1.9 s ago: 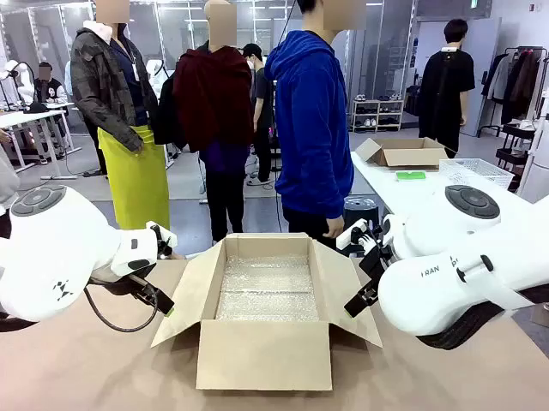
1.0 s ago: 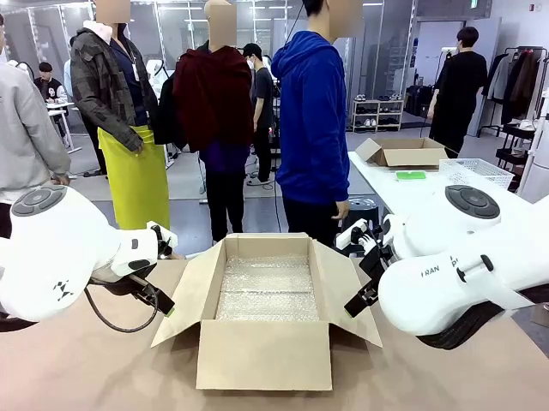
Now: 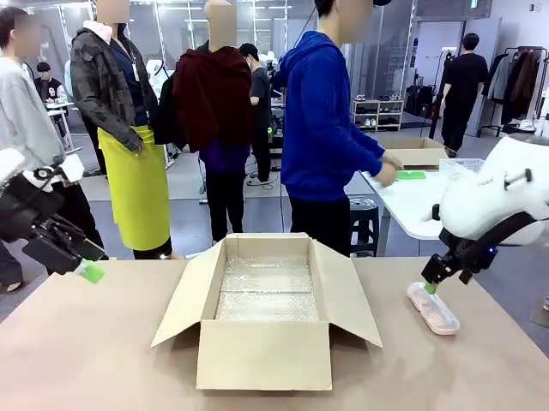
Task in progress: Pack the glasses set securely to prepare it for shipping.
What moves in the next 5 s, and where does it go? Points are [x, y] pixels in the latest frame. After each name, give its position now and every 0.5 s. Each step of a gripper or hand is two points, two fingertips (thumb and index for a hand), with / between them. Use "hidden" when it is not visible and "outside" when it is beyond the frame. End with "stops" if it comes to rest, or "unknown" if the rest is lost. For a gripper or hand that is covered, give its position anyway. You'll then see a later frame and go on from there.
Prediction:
pink glasses case: [433, 308] [433, 308] [433, 308] [435, 310] [434, 290] [401, 235] [299, 236] [278, 255] [269, 274] [269, 282] [269, 282]
green glasses case: [411, 175] [395, 163] hidden [378, 140] [375, 136] [377, 140] [366, 158] hidden [395, 144] hidden hidden
hand on the left: [395, 171]/[394, 182] [477, 157]/[476, 165] [482, 166]/[482, 175] [400, 134]/[398, 144] [377, 125]/[377, 134] [383, 127]/[382, 137] [360, 161]/[362, 169] outside [395, 140]/[394, 146] [386, 144]/[386, 150] [364, 153]/[366, 159]
hand on the right: [397, 162]/[403, 169] outside outside outside [360, 140]/[370, 145] [365, 141]/[376, 148] [359, 156]/[366, 165] outside outside [392, 140]/[398, 143] [378, 145]/[383, 149]
robot's right gripper: [463, 284]/[430, 292] [451, 298]/[419, 302] [445, 306]/[414, 310] [437, 310]/[418, 312] [436, 293]/[415, 295] [405, 240]/[389, 247] [294, 236]/[289, 248] [267, 248]/[266, 260] [262, 274]/[261, 288] [263, 267]/[262, 283] [264, 269]/[263, 285]

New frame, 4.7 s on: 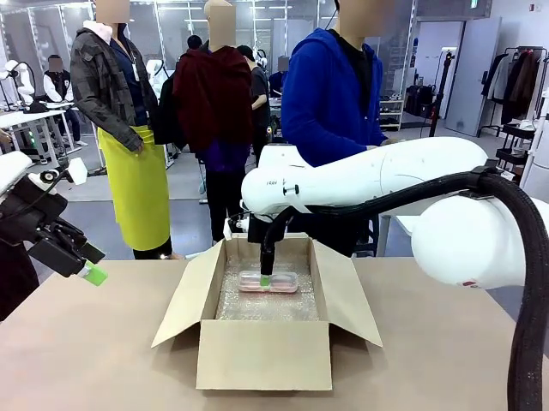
hand on the left: [379, 146]/[380, 152] [354, 157]/[357, 164] [329, 167]/[335, 176] [340, 169]/[342, 180] [352, 172]/[350, 185] [356, 173]/[355, 186] [356, 172]/[357, 184] [357, 171]/[360, 183] [356, 170]/[361, 182] stops
hand on the right: [392, 140]/[398, 143] [368, 148]/[373, 153] [344, 157]/[348, 164] [353, 156]/[357, 165] [362, 155]/[366, 166] [364, 155]/[371, 168] [361, 156]/[373, 170] [358, 156]/[374, 172] [359, 156]/[376, 172] stops
robot's right gripper: [264, 268]/[263, 284] [264, 269]/[263, 285] [264, 269]/[263, 285] [269, 227]/[266, 242] [339, 233]/[324, 247] [402, 259]/[378, 272] [427, 249]/[400, 262] stops

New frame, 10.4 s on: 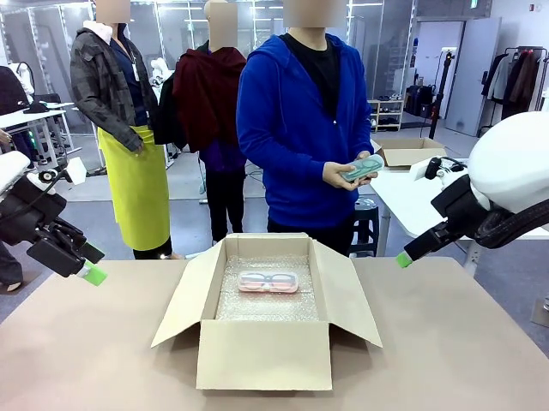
green glasses case: [362, 168] [363, 170] [370, 167] [382, 162] [401, 164] [404, 166] [398, 183] [392, 216] [408, 283] [425, 302] [425, 302]
hand on the left: [355, 168]/[360, 182] [357, 170]/[362, 182] [363, 164]/[370, 179] [380, 156]/[388, 171] [398, 157]/[402, 170] [396, 164]/[403, 176] [388, 183]/[396, 195] [378, 210]/[384, 225] [402, 267]/[406, 291] [411, 287]/[418, 313] [398, 241]/[403, 259]
hand on the right: [360, 156]/[377, 175] [361, 157]/[378, 176] [377, 153]/[384, 172] [390, 152]/[397, 168] [410, 153]/[408, 171] [411, 154]/[409, 169] [398, 164]/[396, 177] [376, 183]/[370, 194] [379, 181]/[375, 193] [382, 177]/[377, 189] [389, 170]/[383, 182]

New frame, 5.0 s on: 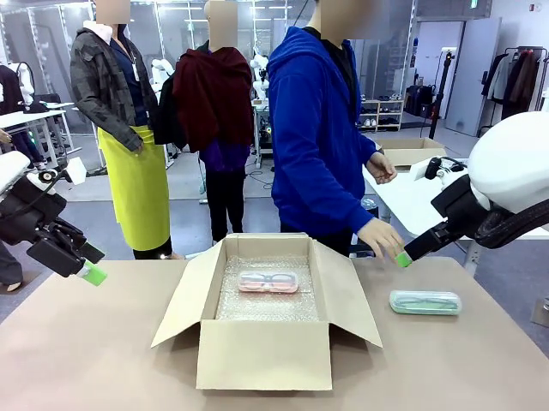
green glasses case: [425, 302] [425, 302] [425, 302] [425, 302] [425, 302] [425, 302] [425, 302] [425, 302] [425, 302] [425, 288] [426, 271]
hand on the left: [398, 241]/[403, 259] [356, 226]/[351, 238] [403, 201]/[413, 211] [405, 203]/[413, 213] [397, 200]/[402, 210] [390, 191]/[393, 202] [400, 186]/[397, 198] outside outside outside outside
hand on the right: [389, 170]/[383, 182] [398, 163]/[395, 172] [389, 164]/[389, 174] [389, 174]/[391, 184] [388, 182]/[393, 190] [370, 163]/[376, 172] [373, 153]/[382, 163] outside outside outside outside
robot's right gripper: [427, 250]/[400, 262] [448, 244]/[420, 257] [448, 246]/[425, 256] [436, 250]/[426, 266] [425, 259]/[436, 281] [426, 259]/[438, 281] [415, 274]/[426, 297] [418, 291]/[430, 315] [421, 296]/[431, 316] [423, 301]/[428, 310] [433, 272]/[442, 287]

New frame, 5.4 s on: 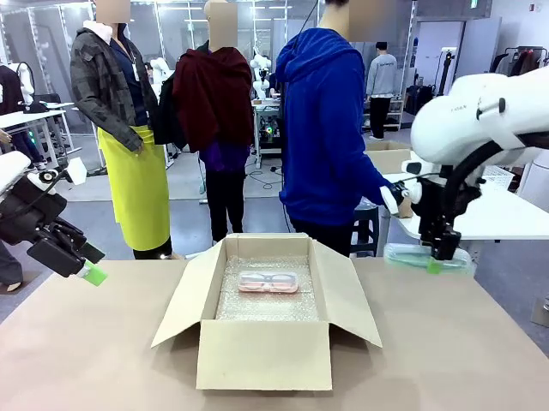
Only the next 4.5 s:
green glasses case: [427, 258] [368, 255] [309, 253] [282, 261] [278, 278] [274, 294] [272, 301] stops
hand on the left: [413, 204]/[411, 215] [416, 199]/[417, 210] [419, 195]/[422, 206] [422, 172]/[427, 182] [424, 136]/[430, 145] [426, 101]/[434, 108] [428, 96]/[436, 102] [429, 108]/[437, 113] outside outside
robot's right gripper: [426, 260]/[435, 274] [360, 239]/[363, 252] [299, 246]/[300, 258] [280, 258]/[278, 268] [272, 284]/[270, 295] [275, 289]/[273, 302] [276, 286]/[273, 301] stops

